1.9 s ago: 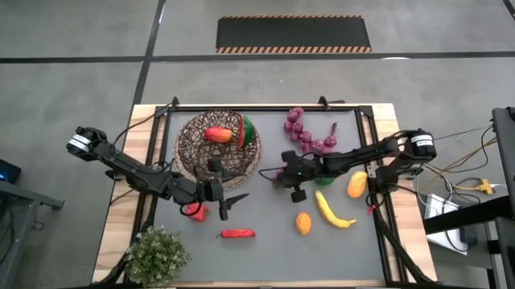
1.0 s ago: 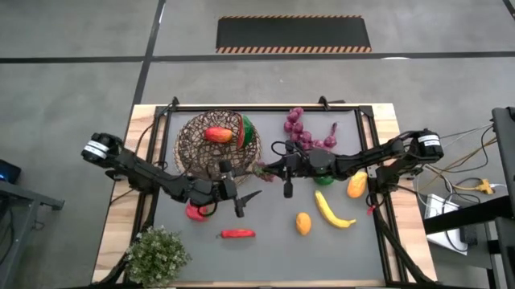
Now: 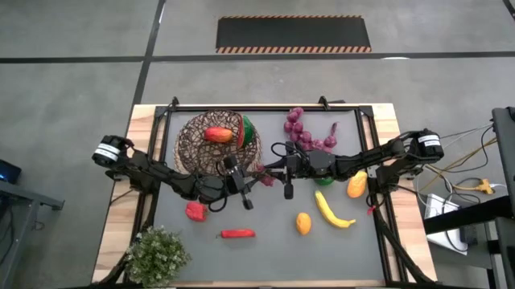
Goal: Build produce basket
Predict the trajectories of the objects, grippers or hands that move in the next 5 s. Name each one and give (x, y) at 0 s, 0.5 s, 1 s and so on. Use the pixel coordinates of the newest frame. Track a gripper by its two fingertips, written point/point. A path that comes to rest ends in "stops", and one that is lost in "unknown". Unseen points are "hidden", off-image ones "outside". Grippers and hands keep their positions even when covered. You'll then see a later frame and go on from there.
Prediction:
bunch of red grapes: (264, 175) (264, 176) (253, 162) (243, 149) (233, 135) (234, 136) (232, 138) (231, 140) (230, 148) stops
robot's left gripper: (263, 172)/(263, 173) (263, 172)/(263, 173) (247, 153)/(248, 154) (214, 119)/(215, 120) (229, 124)/(230, 124) (232, 122)/(233, 123) (230, 119)/(232, 120) (223, 111)/(230, 115) (218, 101)/(227, 105) (240, 132)/(246, 140) (253, 177)/(256, 187)
robot's right gripper: (263, 172)/(263, 168) (272, 169)/(274, 156) (299, 159)/(303, 148) (306, 151)/(311, 140) (307, 151)/(312, 140) (307, 151)/(312, 140) (307, 151)/(312, 141) (307, 151)/(312, 141) (307, 151)/(312, 141) (306, 148)/(311, 136) (304, 162)/(306, 150)

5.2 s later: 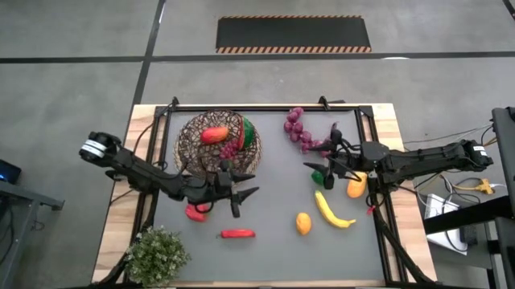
green lime: (323, 176) (323, 176) (323, 176) (323, 176) (323, 176) (323, 176) (323, 176) (323, 176) (323, 176) (321, 175) (305, 171)
robot's left gripper: (255, 177)/(258, 187) (255, 174)/(258, 184) (255, 168)/(258, 178) (254, 158)/(259, 168) (254, 155)/(259, 164) (247, 152)/(251, 163) stops
robot's right gripper: (304, 162)/(306, 150) (303, 163)/(305, 150) (301, 164)/(302, 151) (294, 166)/(295, 153) (291, 168)/(292, 155) (293, 176)/(295, 166) (315, 179)/(318, 165) (333, 186)/(333, 170) (326, 185)/(327, 170) (324, 184)/(324, 173) (299, 181)/(299, 170)

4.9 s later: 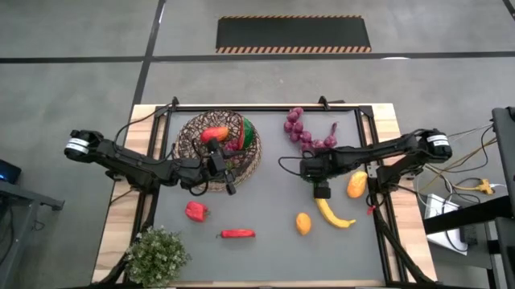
green lime: (315, 172) (265, 167) (259, 169) (259, 169) (260, 169) (260, 170) (259, 167) (259, 165) (254, 161) (221, 149) (203, 141)
robot's left gripper: (246, 153)/(250, 164) (248, 158)/(252, 171) (256, 163)/(260, 181) (261, 159)/(266, 175) (261, 161)/(264, 169) (262, 164)/(265, 174) (257, 156)/(263, 173) (259, 158)/(264, 172) (252, 151)/(258, 163) (202, 134)/(213, 142) (201, 134)/(212, 141)
robot's right gripper: (312, 182)/(313, 171) (264, 175)/(265, 162) (259, 176)/(259, 164) (259, 176)/(260, 164) (259, 177)/(260, 164) (259, 176)/(260, 164) (258, 174)/(259, 162) (258, 175)/(260, 160) (256, 171)/(259, 152) (263, 156)/(267, 139) (265, 157)/(269, 140)

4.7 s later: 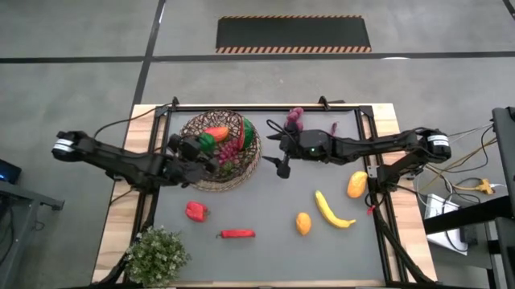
robot's left gripper: (202, 135)/(214, 142) (199, 131)/(210, 137) (197, 131)/(209, 136) (199, 136)/(211, 139) (199, 136)/(213, 139) (204, 136)/(219, 141) (213, 133)/(227, 142) (229, 144)/(239, 159) (220, 144)/(228, 160) (229, 146)/(236, 162) (240, 154)/(247, 172)
robot's right gripper: (263, 155)/(267, 138) (266, 157)/(270, 140) (276, 157)/(280, 140) (278, 155)/(283, 139) (279, 157)/(284, 141) (280, 158)/(284, 142) (280, 159)/(285, 143) (284, 163)/(289, 148) (287, 144)/(294, 131) (305, 126)/(314, 116) (317, 141)/(324, 129)

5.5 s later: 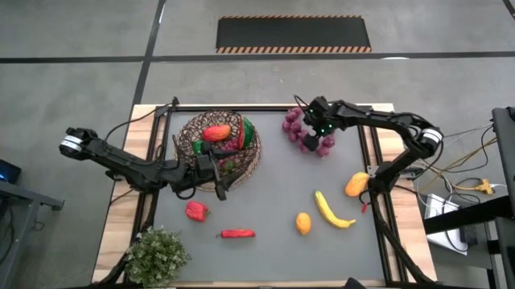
string of purple onions: (306, 135) (303, 134) (301, 132) (297, 130) (281, 134) (276, 136) (278, 143) (282, 156) stops
robot's left gripper: (238, 152)/(244, 170) (237, 151)/(244, 169) (236, 149)/(243, 168) (238, 151)/(245, 169) (239, 153)/(246, 172) (238, 154)/(245, 173) (238, 156)/(243, 175) (228, 153)/(234, 172) (229, 153)/(235, 172) stops
robot's right gripper: (306, 140)/(314, 129) (300, 141)/(307, 134) (304, 137)/(304, 137) (303, 131)/(303, 131) (291, 142)/(291, 142) (286, 143)/(286, 143) (285, 142)/(285, 142) (283, 138)/(283, 137) (283, 147)/(283, 146) (291, 144)/(299, 140) (277, 154)/(288, 149)

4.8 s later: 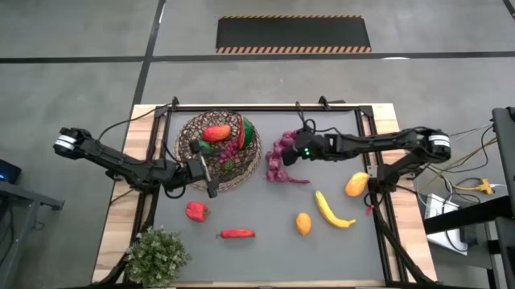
string of purple onions: (283, 159) (283, 159) (283, 156) (283, 152) (285, 142) (274, 122) (244, 124) (236, 131) (229, 138) (223, 142) (220, 142)
robot's left gripper: (227, 150)/(234, 169) (227, 149)/(234, 168) (227, 149)/(234, 168) (227, 149)/(234, 168) (227, 149)/(234, 168) (217, 139)/(226, 158) (208, 136)/(217, 155) (206, 138)/(215, 157) (206, 138)/(215, 157) (207, 138)/(216, 157) (206, 134)/(218, 149)
robot's right gripper: (283, 150)/(293, 146) (272, 155)/(283, 151) (271, 155)/(282, 151) (275, 152)/(279, 150) (279, 141)/(284, 138) (273, 122)/(277, 117) (245, 127)/(248, 121) (239, 134)/(242, 129) (238, 138)/(243, 129) (241, 142)/(246, 131) (264, 156)/(267, 144)

